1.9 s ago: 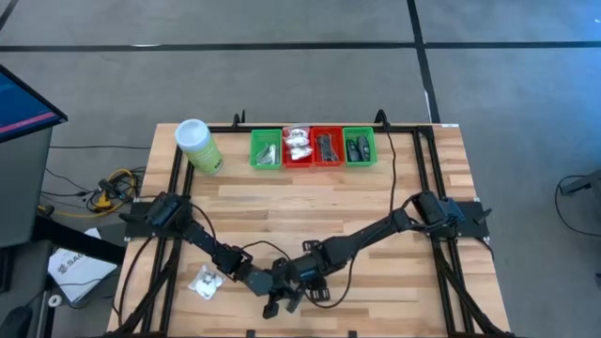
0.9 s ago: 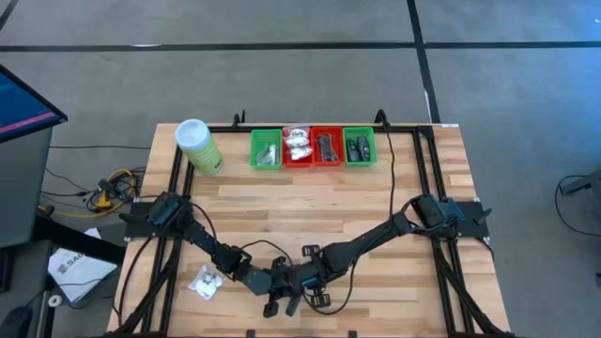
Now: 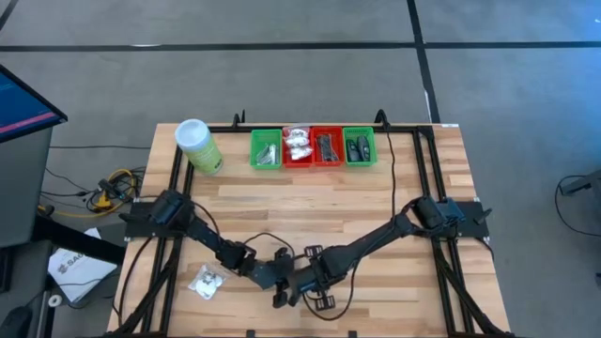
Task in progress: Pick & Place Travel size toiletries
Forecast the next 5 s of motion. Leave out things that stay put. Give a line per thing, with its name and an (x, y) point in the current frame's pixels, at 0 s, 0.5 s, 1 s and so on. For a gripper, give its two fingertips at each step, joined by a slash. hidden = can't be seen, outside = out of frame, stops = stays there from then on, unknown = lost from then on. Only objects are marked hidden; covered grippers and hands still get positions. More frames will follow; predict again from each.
robot's left gripper: (299, 282)/(299, 282) (298, 283)/(298, 283) (298, 285)/(298, 285) (299, 285)/(299, 285) (300, 283)/(300, 283) (301, 281)/(301, 281) (293, 276)/(293, 276) (283, 274)/(283, 274) (283, 274)/(283, 274) (280, 284)/(280, 284) (293, 284)/(293, 284)
robot's right gripper: (312, 279)/(312, 277) (316, 283)/(315, 269) (308, 276)/(307, 263) (303, 275)/(302, 264) (301, 273)/(301, 273) (301, 271)/(301, 271) (304, 279)/(304, 279) (298, 301)/(298, 296) (290, 298)/(299, 283) (297, 289)/(306, 275) (292, 294)/(301, 279)

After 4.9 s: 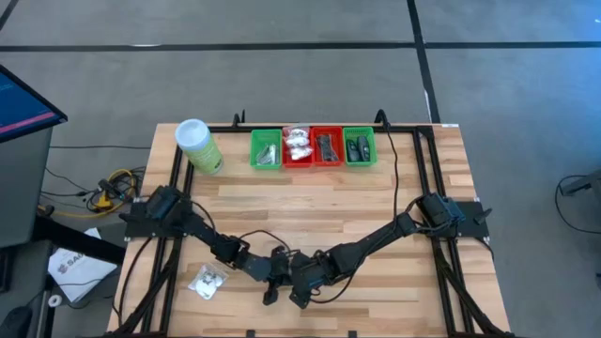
robot's left gripper: (293, 284)/(293, 284) (292, 284)/(292, 285) (292, 280)/(292, 280) (285, 268)/(285, 268) (273, 268)/(273, 268) (270, 275)/(270, 275) (273, 274)/(273, 274) stops
robot's right gripper: (294, 291)/(303, 276) (289, 296)/(297, 281) (298, 295)/(302, 288) (295, 298)/(295, 298) (290, 284)/(290, 284) (294, 280)/(294, 280) (290, 282)/(293, 267) (286, 293)/(290, 275) (288, 289)/(291, 273) (289, 283)/(291, 273) (293, 276)/(293, 276)

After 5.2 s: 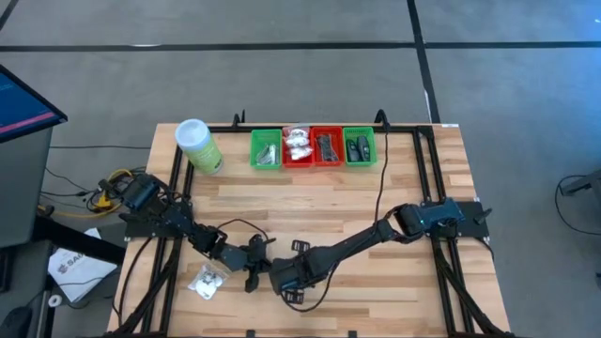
dark grey toiletry packet: hidden hidden hidden (311, 185) (318, 166) (324, 149) (326, 149) (328, 148) (328, 148) (326, 145) (325, 144)
robot's right gripper: (294, 273)/(294, 273) (296, 266)/(296, 266) (298, 243)/(298, 243) (295, 188)/(295, 188) (304, 150)/(304, 150) (314, 131)/(314, 131) (317, 144)/(317, 144) (322, 134)/(322, 134) (326, 136)/(326, 135) (318, 134)/(321, 131) (313, 132)/(316, 130)

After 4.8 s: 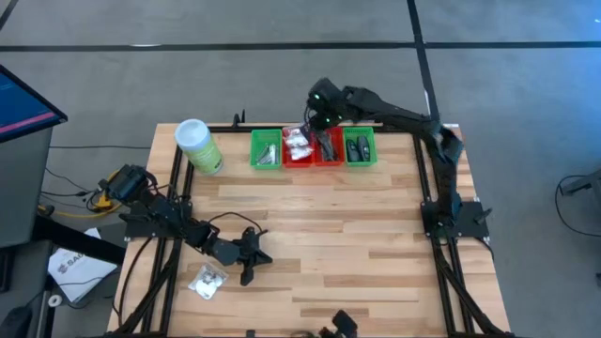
clear bag with white contents: (208, 281) (208, 281) (208, 281) (208, 281) (208, 281) (208, 281) (209, 280) (208, 277) (214, 278) (233, 264) (262, 229)
robot's left gripper: (272, 261)/(272, 261) (272, 261)/(272, 261) (258, 277)/(258, 277) (222, 277)/(222, 277) (215, 279)/(217, 281) (214, 272)/(214, 278) (214, 265)/(213, 274) (213, 265)/(212, 273) (214, 271)/(214, 271) (229, 256)/(229, 256) (260, 223)/(260, 223)
robot's right gripper: (312, 126)/(315, 124) (314, 163)/(316, 160) (321, 224)/(322, 220) (317, 240)/(318, 236) (315, 239)/(316, 235) stops

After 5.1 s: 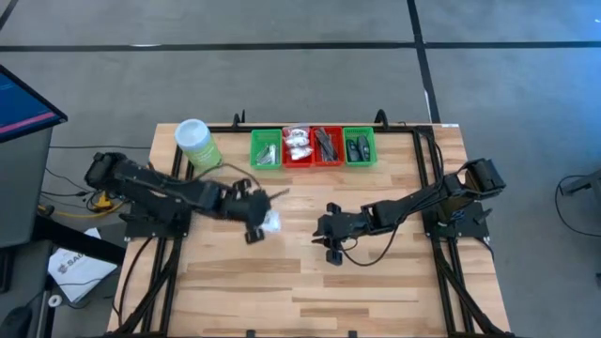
clear bag with white contents: (268, 222) (286, 182) (299, 151) (299, 150) (299, 151) stops
robot's left gripper: (264, 213)/(264, 213) (282, 173)/(282, 173) (287, 149)/(287, 149) (292, 148)/(292, 148) (293, 146)/(293, 146) (296, 155)/(296, 155) (297, 158)/(297, 158) (299, 161)/(299, 163) (300, 154)/(303, 163) (274, 180)/(276, 190) (250, 199)/(251, 210)
robot's right gripper: (312, 241)/(313, 236) (312, 247)/(312, 243) (311, 247)/(311, 242) (311, 247)/(311, 242) (311, 247)/(311, 242) (311, 247)/(311, 242) (311, 247)/(311, 242) (311, 247)/(311, 242) (311, 247)/(311, 242) (312, 235)/(312, 230) (337, 204)/(337, 200)

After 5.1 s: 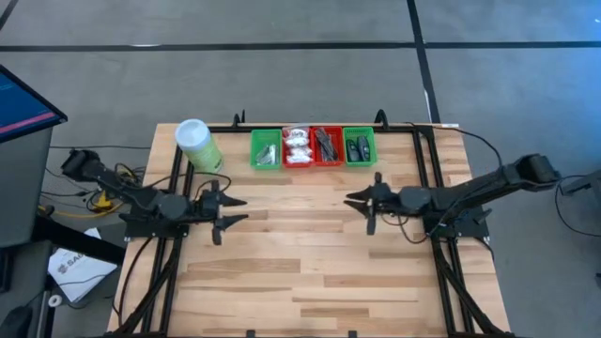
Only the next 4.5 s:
robot's left gripper: (248, 203)/(249, 214) (235, 193)/(237, 203) (231, 186)/(234, 192) (240, 200)/(240, 205) (242, 211)/(242, 217) stops
robot's right gripper: (342, 202)/(343, 197) (365, 192)/(366, 188) (378, 187)/(379, 183) stops

